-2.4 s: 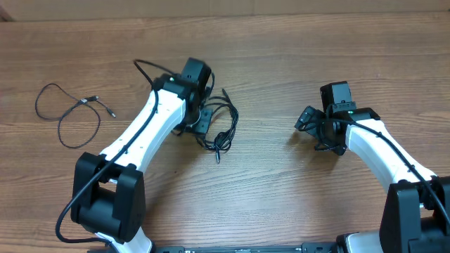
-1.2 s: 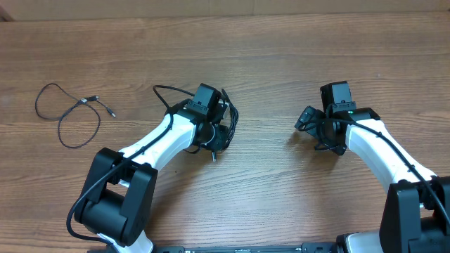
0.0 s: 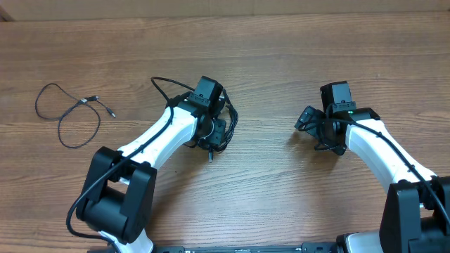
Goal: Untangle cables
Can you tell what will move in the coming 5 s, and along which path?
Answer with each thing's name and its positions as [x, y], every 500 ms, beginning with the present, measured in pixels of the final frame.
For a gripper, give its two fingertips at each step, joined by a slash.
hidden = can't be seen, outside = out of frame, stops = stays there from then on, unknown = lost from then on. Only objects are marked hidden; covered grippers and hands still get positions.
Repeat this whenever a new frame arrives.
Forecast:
tangled black cable bundle: [217, 126] [219, 126] [219, 126] [219, 126] [226, 121] [233, 115] [233, 114] [233, 113] [233, 112] [234, 114] [235, 116]
robot's left gripper: [209, 135]/[215, 136] [214, 138]/[217, 138] [215, 135]/[219, 136] [217, 136]/[217, 136] [228, 130]/[229, 130] [236, 118]/[236, 118] [236, 116]/[236, 116] [234, 116]/[235, 116] [235, 114]/[235, 114] [238, 115]/[239, 115] [239, 115]/[239, 115]
robot's right gripper: [301, 125]/[329, 142] [301, 125]/[329, 142] [301, 125]/[329, 142] [301, 125]/[329, 142] [301, 125]/[329, 142] [273, 115]/[295, 132] [255, 124]/[277, 140] [246, 131]/[267, 145] [242, 130]/[256, 145] [240, 132]/[249, 144] [237, 144]/[246, 153]

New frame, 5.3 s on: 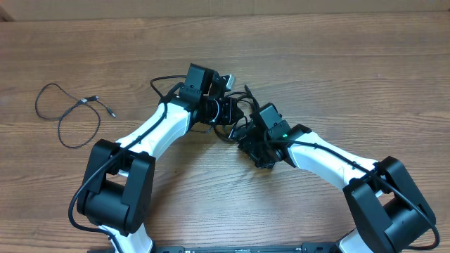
tangled black cable bundle: [236, 117] [235, 115] [235, 116] [234, 118] [233, 119] [232, 120] [230, 122] [230, 122] [229, 122] [228, 123] [226, 125]
robot's left gripper: [242, 115]/[242, 115] [237, 114]/[237, 114] [232, 117]/[233, 117] [231, 121]/[234, 121] [232, 120]/[234, 120] [232, 120]/[234, 120] [232, 120]/[234, 120] [232, 120]/[235, 120] [232, 120]/[235, 120] [230, 119]/[237, 120] [218, 118]/[237, 119]
robot's right gripper: [241, 148]/[251, 156] [242, 146]/[254, 156] [243, 138]/[255, 149] [239, 138]/[249, 145] [234, 139]/[240, 144] [232, 149]/[232, 149] [226, 146]/[230, 151] [224, 144]/[227, 150] [222, 145]/[225, 152] [225, 151]/[225, 151] [235, 157]/[235, 157]

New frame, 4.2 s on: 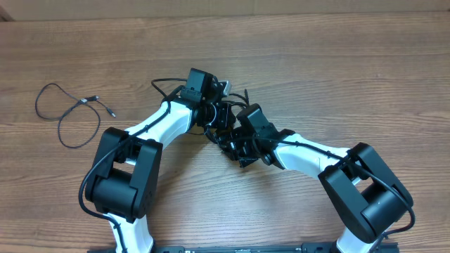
robot's left gripper: [232, 120]/[235, 120] [226, 119]/[241, 120] [212, 117]/[231, 118] [209, 115]/[227, 116] [211, 117]/[227, 117] [221, 118]/[233, 118] [219, 117]/[232, 118] [214, 117]/[227, 118] [222, 115]/[235, 116] [227, 115]/[239, 117] [232, 116]/[242, 117]
robot's right gripper: [223, 147]/[224, 150] [228, 155]/[228, 155] [251, 157]/[251, 157] [281, 146]/[282, 147] [244, 140]/[263, 146] [249, 151]/[266, 155] [250, 147]/[269, 148] [276, 145]/[295, 151] [255, 161]/[274, 166] [258, 154]/[276, 160] [266, 147]/[284, 155]

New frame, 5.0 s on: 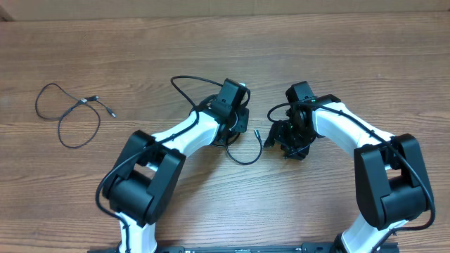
tangled black cable bundle: [228, 129] [227, 129] [227, 128] [225, 122] [222, 119] [220, 116] [220, 116] [220, 117] [221, 118] [222, 118] [229, 122]
robot's left gripper: [232, 116]/[242, 117] [230, 115]/[242, 117] [239, 115]/[245, 115] [236, 114]/[236, 114] [222, 106]/[222, 106] [223, 106]/[223, 106] [223, 106]/[223, 106] [223, 106]/[223, 106] [223, 106]/[223, 106] [221, 107]/[221, 107] [219, 108]/[221, 108]
robot's right gripper: [266, 147]/[284, 155] [266, 146]/[284, 155] [265, 145]/[284, 153] [266, 145]/[284, 154] [256, 136]/[273, 145] [239, 115]/[242, 116] [230, 114]/[232, 114] [232, 109]/[235, 109] [231, 109]/[231, 109] [251, 123]/[252, 123] [254, 131]/[266, 134]

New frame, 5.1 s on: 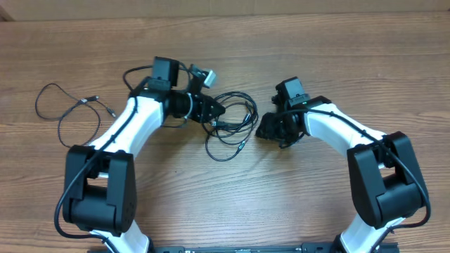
tangled black cable bundle: [231, 123] [231, 126] [231, 126] [231, 126] [228, 124] [222, 120] [219, 118] [218, 116] [214, 114] stops
robot's left gripper: [222, 110]/[225, 111] [239, 116]/[256, 128] [240, 119]/[255, 130] [241, 120]/[253, 129] [246, 122]/[248, 124] [243, 124]/[244, 125] [234, 113]/[235, 113] [234, 111]/[234, 111] [217, 103]/[217, 103] stops
robot's right gripper: [259, 134]/[272, 137] [280, 131]/[302, 141] [279, 131]/[302, 141] [278, 131]/[302, 141] [278, 131]/[302, 141] [268, 129]/[291, 141] [252, 119]/[266, 127] [235, 120]/[249, 126] [238, 114]/[253, 121] [228, 111]/[240, 113] [221, 117]/[225, 115]

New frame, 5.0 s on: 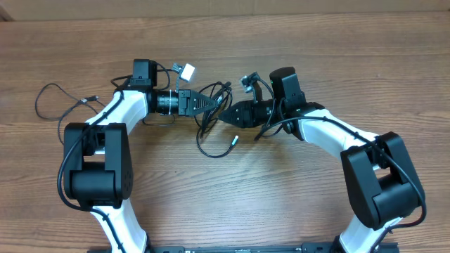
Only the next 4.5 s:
tangled black cable bundle: [214, 115] [212, 113] [211, 113] [212, 114] [220, 117] [228, 125] [230, 126] [232, 126] stops
robot's left gripper: [217, 103]/[217, 103] [214, 100]/[214, 100] [214, 100]/[214, 100] [214, 101]/[214, 101] [213, 103]/[213, 103] [237, 116]/[237, 116] stops
robot's right gripper: [221, 117]/[225, 115] [218, 108]/[221, 106] [215, 103]/[218, 101] [216, 104]/[216, 104] [247, 103]/[247, 103] [261, 111]/[261, 111] [277, 123]/[277, 123] [278, 125]/[278, 125] [278, 125]/[278, 125] [279, 118]/[281, 119]

